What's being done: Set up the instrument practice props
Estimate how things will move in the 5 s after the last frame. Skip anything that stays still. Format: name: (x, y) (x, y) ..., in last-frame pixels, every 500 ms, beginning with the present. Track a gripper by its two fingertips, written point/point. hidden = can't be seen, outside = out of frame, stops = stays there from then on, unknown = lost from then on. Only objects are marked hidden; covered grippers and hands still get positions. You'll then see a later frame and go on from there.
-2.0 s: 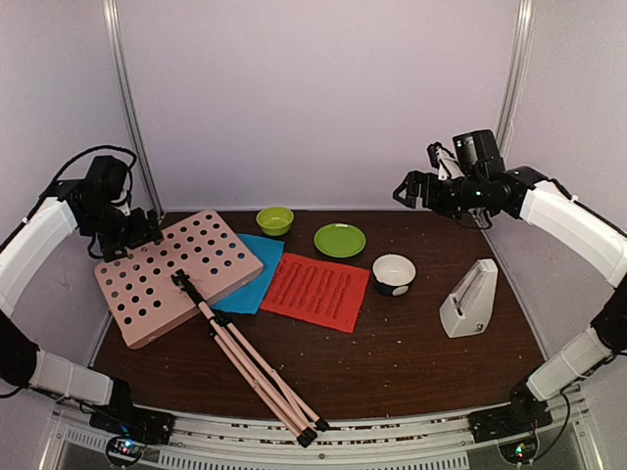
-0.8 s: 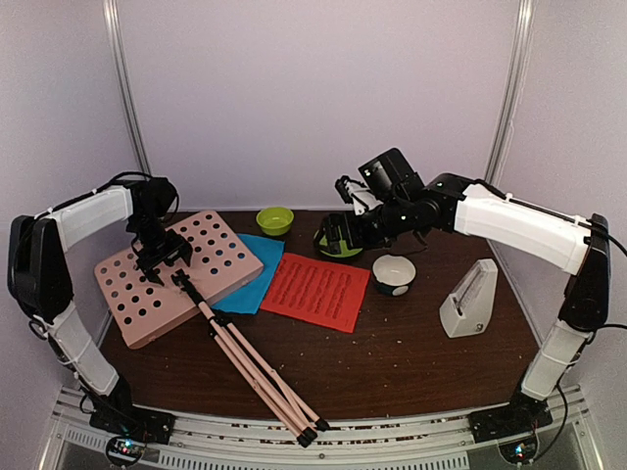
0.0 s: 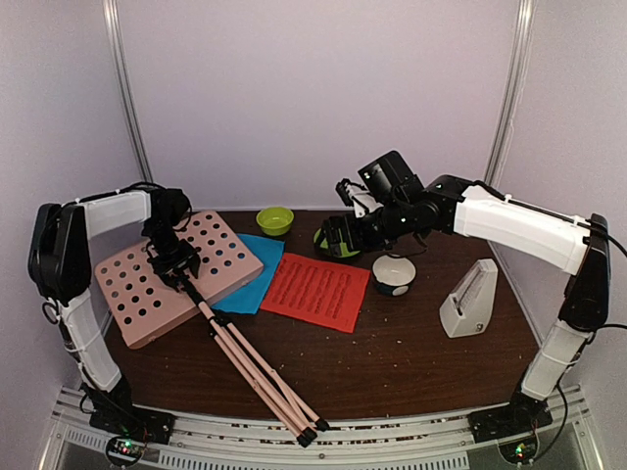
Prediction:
pink music stand: (196, 299) (197, 296) (178, 227) (195, 170) (210, 131) (223, 132) (239, 138) (249, 159) (266, 176) (274, 172) (276, 170)
left gripper: (196, 274)/(178, 289) (191, 276)/(180, 285) (168, 212)/(160, 220) (178, 161)/(173, 172) (197, 113)/(194, 124) (206, 81)/(203, 91) (228, 85)/(225, 95) (236, 105)/(233, 113) (250, 134)/(247, 142) (259, 138)/(256, 146) (261, 136)/(258, 144)
right gripper: (317, 237)/(325, 253) (313, 238)/(321, 252) (309, 214)/(323, 225) (342, 170)/(348, 176) (365, 152)/(366, 158) (322, 184)/(328, 202) (302, 165)/(302, 184) (354, 107)/(354, 146) (302, 133)/(307, 187) (282, 141)/(292, 176) (284, 158)/(289, 172)

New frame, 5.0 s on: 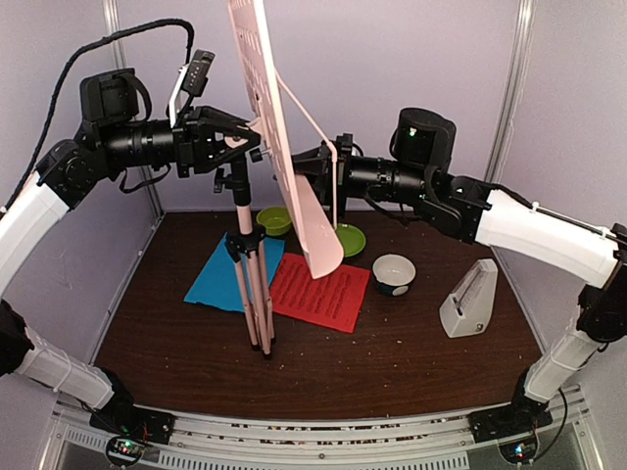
pink music stand: (276, 170) (274, 165) (272, 169) (270, 172) (269, 172) (270, 169) (272, 164) (273, 158) (280, 157) (284, 149) (284, 146)
left gripper: (261, 136)/(258, 144) (259, 137)/(257, 145) (211, 165)/(222, 179) (175, 203)/(196, 221) (191, 278)/(215, 292) (224, 281)/(239, 292) (242, 274)/(241, 290) (246, 272)/(244, 288) (248, 269)/(245, 284) (252, 269)/(250, 281) (261, 269)/(258, 280)
right gripper: (284, 159)/(289, 172) (294, 168)/(296, 175) (289, 170)/(291, 176) (284, 171)/(286, 176) (280, 170)/(282, 175) (277, 169)/(279, 174) (279, 165)/(281, 170) (282, 162)/(284, 167) (291, 161)/(293, 166) (300, 156)/(302, 161) (303, 152)/(305, 156)

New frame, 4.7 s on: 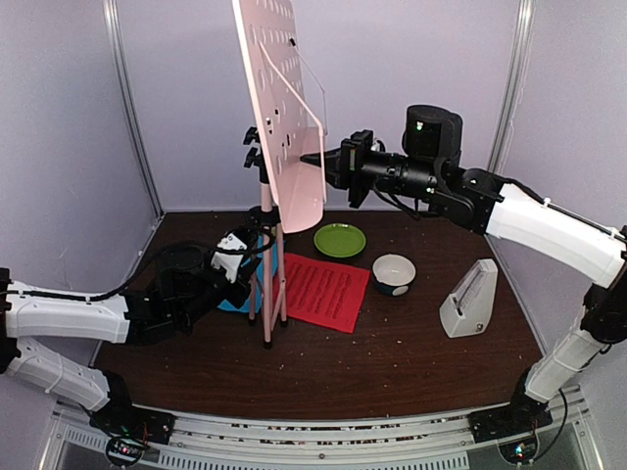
pink music stand: (282, 149) (286, 145) (290, 144) (301, 151) (309, 159) (309, 163) (300, 161) (288, 157) (290, 157) (291, 157) (282, 154)
right gripper: (301, 157)/(303, 162) (304, 149)/(306, 154) (310, 145)/(312, 150) (322, 146)/(325, 160) (330, 124)/(340, 172) (340, 116)/(347, 172) (369, 115)/(372, 171) (392, 168)/(392, 206) (368, 284)/(370, 291) (318, 280)/(328, 291) (292, 269)/(303, 278)

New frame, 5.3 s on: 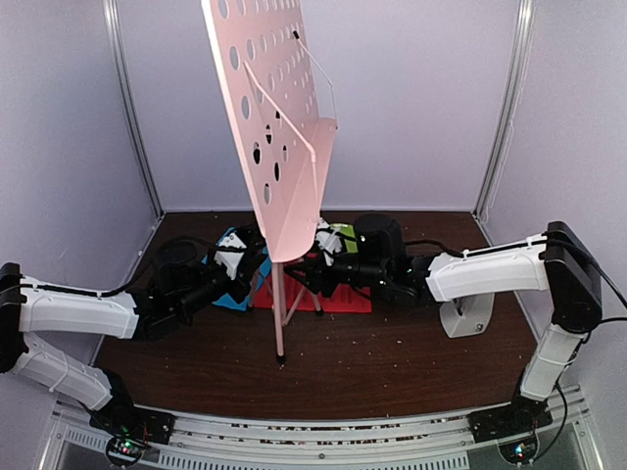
pink music stand: (276, 153) (285, 155) (286, 150) (287, 146) (290, 142) (290, 140) (290, 142) (305, 140) (321, 138) (313, 140) (304, 144)
left gripper: (265, 262)/(261, 273) (263, 261)/(257, 276) (265, 263)/(255, 278) (267, 264)/(254, 281) (260, 274)/(256, 292) (263, 302)/(275, 320) (291, 327)/(294, 340) (283, 334)/(281, 345) (275, 340)/(268, 351) (279, 345)/(272, 355) (277, 351)/(270, 361)
right gripper: (285, 267)/(299, 277) (292, 266)/(302, 276) (300, 267)/(309, 276) (308, 268)/(316, 277) (316, 268)/(322, 277) (319, 268)/(326, 278) (320, 273)/(328, 282) (326, 280)/(335, 289) (332, 288)/(341, 296) (343, 295)/(352, 302) (350, 306)/(361, 313)

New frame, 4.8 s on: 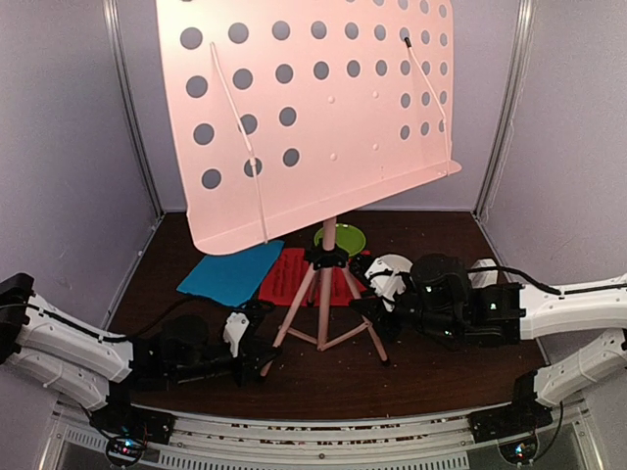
pink music stand: (306, 143) (299, 145) (300, 145) (301, 144) (317, 142) (320, 135) (319, 129) (328, 127) (307, 133) (299, 134) (298, 132)
red sheet music: (316, 277) (317, 276) (318, 276) (318, 276) (317, 281) (319, 272) (320, 263) stops
left gripper: (279, 350)/(272, 359) (271, 353)/(265, 363) (255, 335)/(253, 361) (277, 336)/(276, 358) (269, 348)/(267, 364) (277, 336)/(275, 352) (285, 325)/(284, 343) (269, 341)/(268, 355) (265, 340)/(262, 355) stops
right gripper: (350, 304)/(361, 310) (350, 311)/(362, 317) (354, 311)/(365, 317) (355, 310)/(366, 317) (356, 320)/(368, 326) (361, 307)/(372, 316) (364, 296)/(374, 306) (364, 310)/(376, 317) (361, 323)/(372, 329) (368, 345)/(383, 356) (366, 357)/(387, 369)

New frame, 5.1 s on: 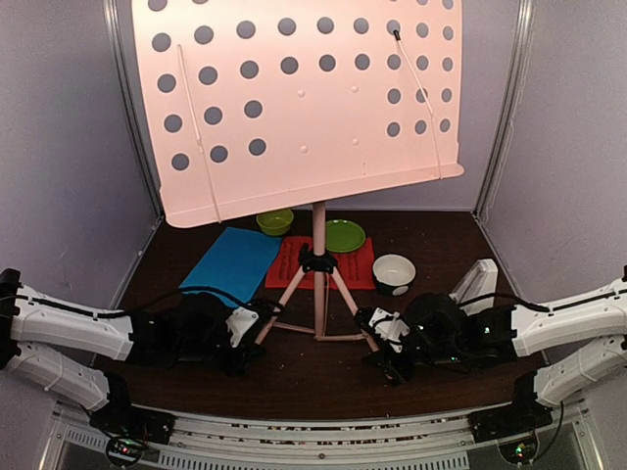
pink music stand: (298, 131) (278, 129) (274, 128) (288, 129) stops
left gripper: (266, 336)/(263, 352) (254, 340)/(254, 355) (248, 340)/(248, 357) (249, 325)/(251, 344) (235, 279)/(230, 292) (266, 269)/(258, 280) (273, 267)/(261, 281) (273, 261)/(265, 272) (276, 255)/(273, 260) (277, 249)/(273, 254) (277, 244)/(274, 249)
right gripper: (363, 359)/(387, 371) (370, 354)/(387, 366) (369, 362)/(387, 373) (364, 359)/(383, 370) (334, 290)/(342, 299) (325, 279)/(332, 288) (320, 281)/(329, 289) (320, 284)/(330, 294) (324, 291)/(337, 301) stops

